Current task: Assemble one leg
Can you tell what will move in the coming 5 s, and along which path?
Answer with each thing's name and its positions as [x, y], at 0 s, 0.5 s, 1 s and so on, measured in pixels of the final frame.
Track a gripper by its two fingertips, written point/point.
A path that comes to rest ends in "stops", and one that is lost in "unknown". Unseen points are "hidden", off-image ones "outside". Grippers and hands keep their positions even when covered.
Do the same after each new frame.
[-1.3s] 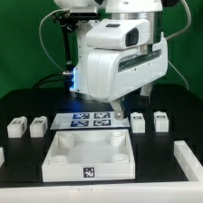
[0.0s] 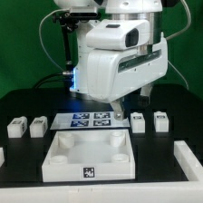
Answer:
white square tabletop: [89, 156] [89, 156] [89, 156] [89, 156] [89, 156] [89, 156] [89, 156] [88, 155] [91, 157] [98, 160] [106, 163]
gripper: [123, 117]/[142, 106] [117, 119]/[130, 107] [108, 118]/[105, 105] [85, 120]/[86, 107] [81, 134]/[84, 120] [85, 140]/[88, 126] [86, 144]/[88, 131] [87, 139]/[87, 136] [87, 138]/[87, 137] [93, 140]/[93, 139] [103, 145]/[103, 143]

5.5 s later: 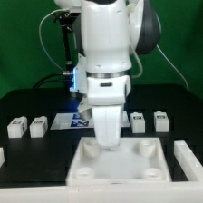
white square tabletop: [120, 164] [140, 165] stops
gripper: [116, 147]/[116, 145] [129, 149]/[129, 147] [129, 152]/[128, 145] [129, 157]/[127, 141] [129, 156]/[127, 140] [125, 137]/[127, 124] [131, 120]/[148, 111] [133, 118]/[160, 112] [147, 114]/[175, 111] [148, 110]/[176, 109] [147, 111]/[175, 111]

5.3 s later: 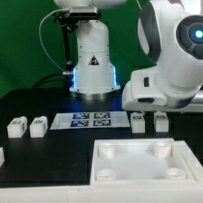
white table leg: [161, 121] [161, 121] [161, 121] [161, 121] [162, 121] [163, 121] [163, 113] [162, 95] [165, 88] [169, 84] [168, 88]
gripper: [149, 114]/[176, 114] [151, 118]/[178, 118] [151, 118]/[178, 118] [152, 120]/[179, 121] [155, 121]/[176, 121] [159, 121]/[171, 121] [157, 114]/[169, 114] [159, 97]/[171, 97] [160, 75]/[175, 73] [166, 75]/[181, 73] [167, 76]/[183, 74]

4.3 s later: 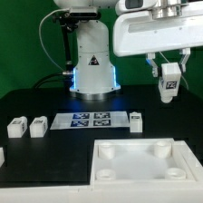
white table leg: [169, 82] [168, 86] [167, 90] [166, 94] [170, 105] [165, 108] [180, 142] [187, 146] [186, 148] [184, 150] [182, 152]
gripper: [163, 75]/[178, 73] [167, 75]/[183, 73] [162, 81]/[178, 79] [156, 82]/[174, 80] [161, 94]/[179, 92] [155, 96]/[173, 94] [169, 131]/[185, 128] [179, 136]/[195, 133] [170, 138]/[186, 135] [172, 145]/[188, 141] [164, 147]/[196, 140]

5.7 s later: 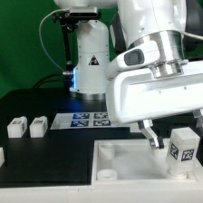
white table leg: [182, 152] [182, 152] [182, 152] [182, 152] [181, 153] [174, 151] [173, 151] [179, 150] [182, 150] stops
gripper: [162, 147]/[198, 139] [166, 132]/outside [166, 143]/[201, 130] [164, 146]/[201, 133] [174, 143]/[191, 137] [163, 138]/[182, 136] [162, 138]/[177, 140] [179, 134]/[186, 139] [175, 132]/[193, 142] [161, 133]/[196, 137] [162, 144]/outside

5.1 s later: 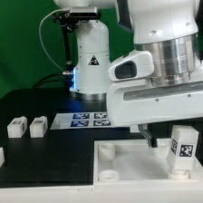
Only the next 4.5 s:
white table leg: [183, 150] [179, 149] [179, 150] [179, 151] stops
gripper: [159, 146]/[201, 141] [167, 144]/[192, 143] [169, 144]/[185, 147] [172, 143]/[177, 150] [166, 138]/[196, 147] [161, 144]/outside [171, 145]/[197, 143] [171, 144]/[183, 149] [172, 144]/[182, 149] [159, 144]/[196, 146]

